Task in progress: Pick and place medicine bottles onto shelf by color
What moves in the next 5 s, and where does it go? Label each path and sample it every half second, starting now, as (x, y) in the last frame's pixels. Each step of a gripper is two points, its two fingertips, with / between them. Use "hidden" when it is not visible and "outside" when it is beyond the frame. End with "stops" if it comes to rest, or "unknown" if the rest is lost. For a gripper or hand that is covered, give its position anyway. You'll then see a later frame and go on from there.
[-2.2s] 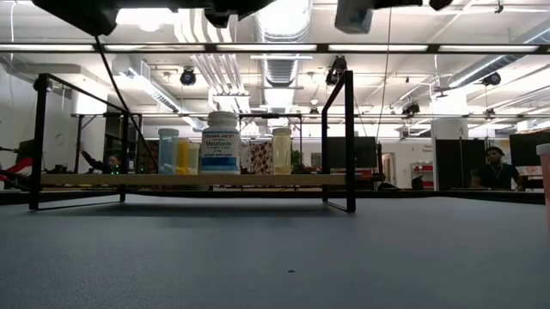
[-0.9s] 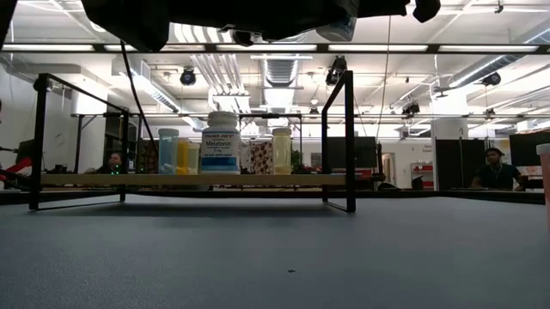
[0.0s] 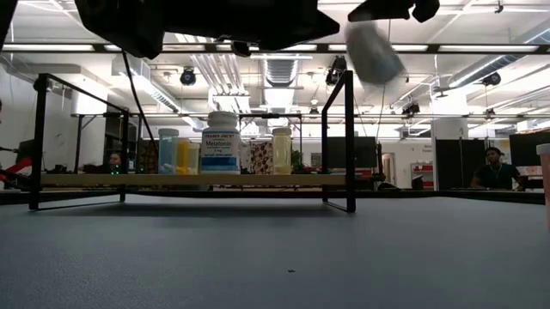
white medicine bottle with blue label: (374, 52) (516, 176) hidden hidden hidden hidden hidden hidden hidden hidden hidden
robot's left gripper: (320, 30)/(329, 27) (323, 27)/(324, 27) (316, 2)/(317, 2) outside outside outside outside outside outside outside outside
robot's right gripper: (316, 1)/(347, 20) outside/(344, 6) outside outside outside outside outside outside outside outside outside

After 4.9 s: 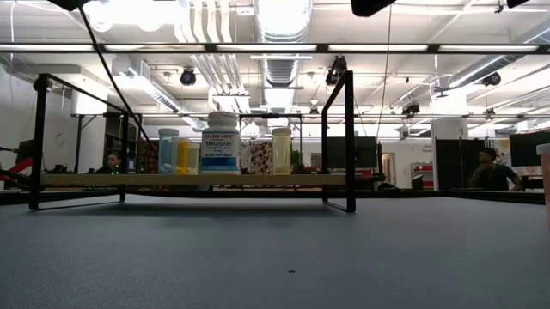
white medicine bottle with blue label: hidden hidden hidden (359, 3) (362, 3) (359, 12) (297, 14) (268, 70) (239, 126) (234, 148) (230, 149)
robot's left gripper: outside outside outside outside outside outside outside (248, 67)/(253, 66) (231, 112)/(237, 111) (235, 122)/(242, 121) (232, 124)/(243, 123)
robot's right gripper: outside outside outside outside outside outside outside/(339, 24) outside/(340, 34) (352, 8)/(335, 49) stops

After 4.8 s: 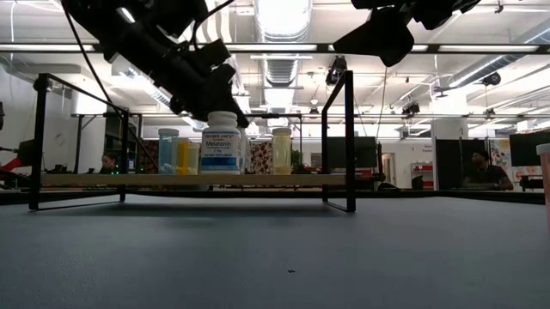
robot's left gripper: (233, 124)/(243, 123) (232, 106)/(241, 104) (220, 17)/(224, 16) (196, 7)/(200, 11) (185, 6)/(189, 8) stops
robot's right gripper: (352, 9)/(335, 50) (351, 5)/(335, 48) outside/(281, 21) (229, 86)/(233, 89) (218, 126)/(218, 126) (224, 131)/(224, 131) (229, 124)/(229, 124) (242, 110)/(242, 110) (253, 124)/(253, 124) (249, 126)/(249, 126) (255, 127)/(255, 127)

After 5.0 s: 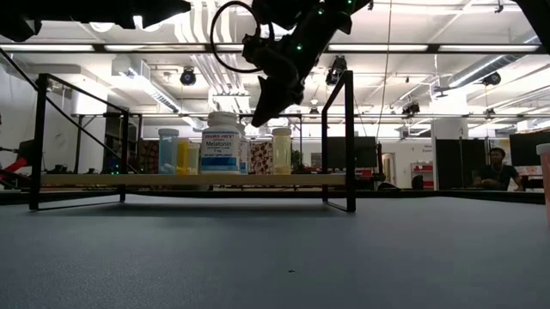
pink pill bottle: (548, 186) (548, 186) (548, 186) (548, 186) (548, 186) (548, 186) (548, 186) (547, 186) (545, 186) (496, 151) (395, 73)
robot's left gripper: (185, 5)/(189, 7) (185, 5)/(189, 7) (185, 5)/(189, 7) outside outside outside outside outside outside outside outside
robot's right gripper: (255, 127)/(255, 127) (250, 132)/(250, 132) (250, 131)/(250, 131) (283, 74)/(283, 74) (411, 3)/(411, 3) outside/(534, 101) outside/(541, 143) outside/(542, 166) outside/(547, 158) (521, 115)/(500, 124) (395, 33)/(385, 43)

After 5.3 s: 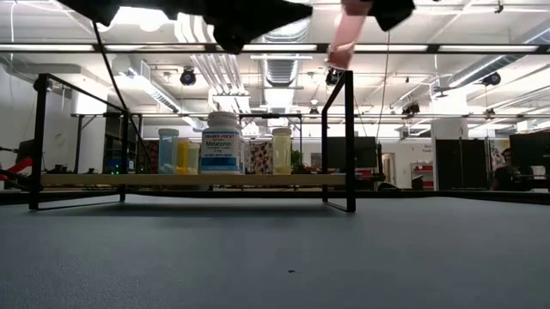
pink pill bottle: (348, 33) (309, 23) (294, 24) (277, 27) (187, 33) (189, 1) hidden hidden hidden hidden (280, 10)
robot's left gripper: (305, 10)/outside (311, 30)/(316, 6) (310, 30)/(312, 23) (285, 37)/(286, 28) (188, 42)/(196, 40) outside outside outside outside outside outside
robot's right gripper: (357, 2)/(347, 13) outside/(308, 2) outside/(303, 3) outside outside/(339, 7) outside/(328, 12) outside outside outside outside (288, 40)/(285, 43)

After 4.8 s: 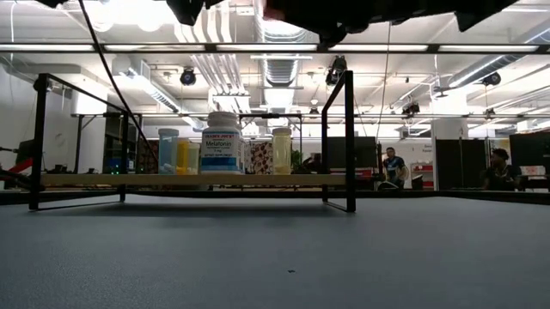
white medicine bottle with blue label: (230, 149) (230, 149) (230, 149) (230, 149) (230, 149) (230, 149) (243, 149) (247, 149) stops
pink pill bottle: (274, 2) (288, 23) (297, 35) (297, 35) (297, 35) (297, 35) (242, 43) (157, 53) (122, 126) (134, 127) (150, 98)
wooden shelf with black metal frame: (198, 163) (198, 163) (198, 163) (198, 163) (198, 163) (198, 163) (212, 162) (216, 162) stops
white melatonin bottle: (221, 143) (221, 143) (221, 143) (221, 143) (221, 143) (221, 143) (235, 143) (239, 143) (239, 143) (239, 143) (244, 143)
blue pill bottle: (168, 151) (168, 151) (168, 151) (168, 151) (168, 151) (168, 151) (180, 150) (184, 150) (184, 150) (184, 150) (189, 150)
amber pill bottle: (180, 155) (180, 155) (180, 155) (180, 155) (180, 155) (180, 155) (192, 155) (194, 155) stops
pale yellow pill bottle: (282, 151) (282, 151) (282, 151) (282, 151) (282, 151) (282, 151) (297, 151) (301, 151) stops
robot's left gripper: outside outside (280, 16)/outside (289, 17)/outside (289, 22)/(297, 9) (291, 19)/(296, 12) (243, 29)/(247, 21) (162, 43)/(166, 39) (126, 111)/(134, 111) (134, 116)/(145, 116) (151, 90)/(162, 88)
robot's right gripper: (266, 8)/(265, 14) (299, 66)/(296, 69) (301, 77)/(297, 79) (301, 78)/(298, 81) (302, 79)/(298, 82) (300, 76)/(296, 79) (325, 50)/(313, 66) (343, 40)/(330, 59) stops

